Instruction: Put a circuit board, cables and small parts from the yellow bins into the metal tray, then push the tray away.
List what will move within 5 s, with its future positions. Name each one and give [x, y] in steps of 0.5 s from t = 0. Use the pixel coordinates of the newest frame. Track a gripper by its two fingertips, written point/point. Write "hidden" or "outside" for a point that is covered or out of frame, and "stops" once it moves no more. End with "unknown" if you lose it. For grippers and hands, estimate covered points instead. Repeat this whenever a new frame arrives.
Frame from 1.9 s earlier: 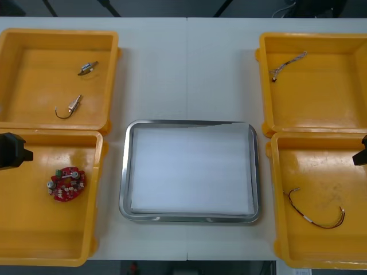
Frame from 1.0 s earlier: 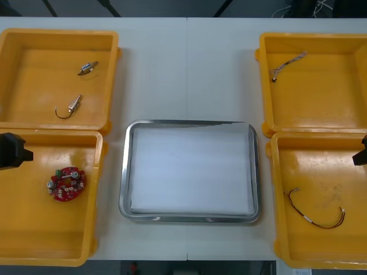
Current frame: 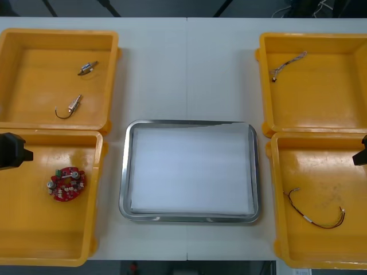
robot's left gripper: [31, 157]/[10, 161] [31, 157]/[10, 161] [31, 157]/[10, 161] [31, 157]/[10, 161] [31, 157]/[10, 161] [25, 155]/[3, 158] [34, 159]/[13, 162] [41, 168]/[21, 171] [49, 176]/[30, 177] [54, 180]/[36, 181] [57, 182]/[39, 183]
robot's right gripper: [353, 162]/outside [353, 162]/outside [353, 162]/outside [353, 162]/outside [353, 162]/outside [347, 170]/outside [328, 185]/[348, 179] [329, 204]/[341, 190] [325, 215]/[337, 202] [315, 222]/[326, 208] [307, 227]/[318, 214]

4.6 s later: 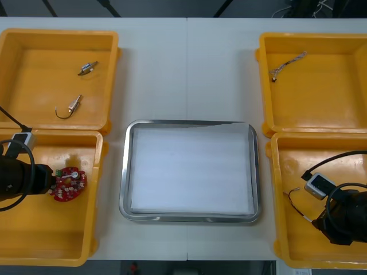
round red circuit board: [67, 184] [65, 184] [64, 184] [62, 185] [47, 172] [33, 150] [43, 144] [61, 142] [106, 155] [135, 167] [149, 178]
long multicoloured cable: [315, 213] [315, 213] [315, 213] [315, 213] [315, 212] [319, 203] [332, 186] [342, 168] [339, 143] [333, 146] [331, 147]
robot's left gripper: [55, 181]/[36, 181] [58, 183]/[40, 184] [54, 184]/[45, 185] [53, 185]/[47, 185] [40, 178]/[35, 179] [9, 145]/[2, 145] [9, 153]/[2, 153] [49, 145]/[42, 149] [93, 159]/[87, 162] [128, 173]/[122, 176] [138, 183]/[132, 186]
robot's right gripper: [314, 222]/[325, 208] [308, 228]/[318, 215] [308, 233]/[318, 220] [306, 227]/[317, 214] [310, 217]/[311, 216] [314, 215]/[315, 214] [339, 203]/[339, 202] [343, 171]/[343, 171] [341, 152]/[342, 152] [334, 156]/[335, 156] [333, 157]/[334, 156]

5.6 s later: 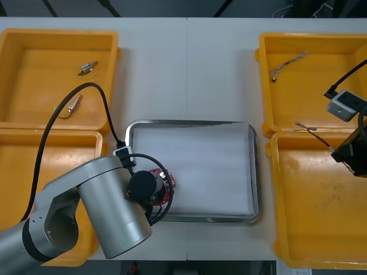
long multicoloured cable: [331, 147] [331, 147] [331, 147] [331, 147] [322, 152] [294, 162] [253, 176] [221, 188] [220, 192] stops
robot's left gripper: [147, 191]/[141, 193] [146, 191]/[140, 194] [151, 189]/[134, 196] [153, 190]/[133, 197] [121, 163]/[99, 170] [77, 117]/[55, 129] [44, 85]/[23, 95] [30, 72]/[11, 82] [45, 58]/[26, 66] [49, 53]/[30, 60] [57, 47]/[41, 58]
robot's right gripper: [333, 157]/[334, 156] [333, 157]/[334, 156] [333, 157]/[334, 156] [333, 157]/[334, 156] [330, 159]/[331, 159] [292, 163]/[293, 162] [255, 179]/[255, 178] [228, 191]/[228, 190] [223, 197]/[223, 196] [225, 199]/[225, 198] [218, 205]/[219, 186]

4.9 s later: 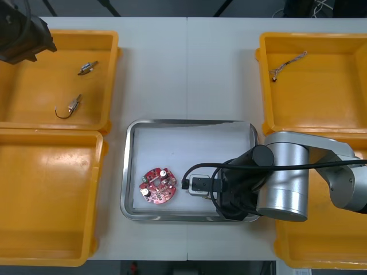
robot's left gripper: [55, 50]/[37, 59] [64, 47]/[50, 60] [67, 43]/[57, 59] [71, 43]/[69, 61] [70, 52]/[76, 69] [76, 56]/[82, 71] [85, 56]/[91, 71] [88, 60]/[95, 75] [88, 59]/[94, 74] [89, 69]/[91, 74] [88, 72]/[89, 77]
robot's right gripper: [218, 205]/[219, 186] [229, 203]/[230, 183] [258, 167]/[267, 149] [284, 130]/[299, 118] [304, 109]/[322, 103] [317, 83]/[337, 80] [303, 69]/[323, 71] [286, 58]/[301, 66] [285, 57]/[298, 68] [285, 57]/[296, 69] [282, 59]/[293, 70]

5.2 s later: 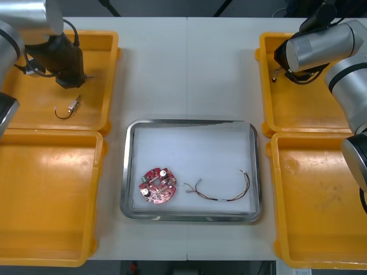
short grey twisted cable: [287, 65] [283, 67] [287, 69] [296, 73] [310, 78] [319, 81] [322, 83] [321, 89] [319, 94] [318, 97] [318, 97]
small metal solenoid with wire: [81, 77] [70, 59] [75, 55] [92, 75] [106, 106] [125, 124] [144, 133] hidden hidden hidden [150, 146]
robot's left gripper: [84, 78]/[84, 83] [67, 60]/[65, 65] [80, 53]/[75, 57] [97, 70]/[91, 74] [107, 108]/[101, 111] [134, 118]/[128, 121] [150, 135]/[145, 137] [159, 146]/[154, 148] [156, 146]/[151, 148] [161, 143]/[145, 150] [166, 150]/[148, 156]
robot's right gripper: [281, 61]/[291, 72] [283, 67]/[283, 67] [288, 72]/[288, 72] [298, 69]/[298, 69] [308, 73]/[308, 73] [314, 72]/[314, 72] [317, 78]/[318, 78] [315, 92]/[316, 92] stops

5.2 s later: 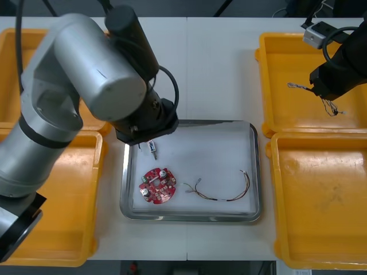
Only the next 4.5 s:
short grey twisted cable: [318, 97] [318, 97] [299, 105] [269, 120] [230, 144] [221, 151] [220, 153] stops
robot's left gripper: [169, 134]/[149, 141] [132, 84]/[111, 95] [69, 58]/[49, 74] [19, 59]/outside [35, 61]/[14, 66] [66, 77]/[49, 79] [77, 95]/[62, 90] [80, 104]/[66, 97] [83, 110]/[69, 102] [87, 112]/[73, 106]
robot's right gripper: [315, 93]/[315, 93] [315, 93]/[315, 93] [301, 94]/[301, 94] [265, 120]/[265, 120] [226, 143]/[226, 143] [217, 152]/[217, 152] [220, 149]/[220, 147] [224, 163]/[223, 145] [247, 145]/[249, 127] [280, 130]/[289, 115]

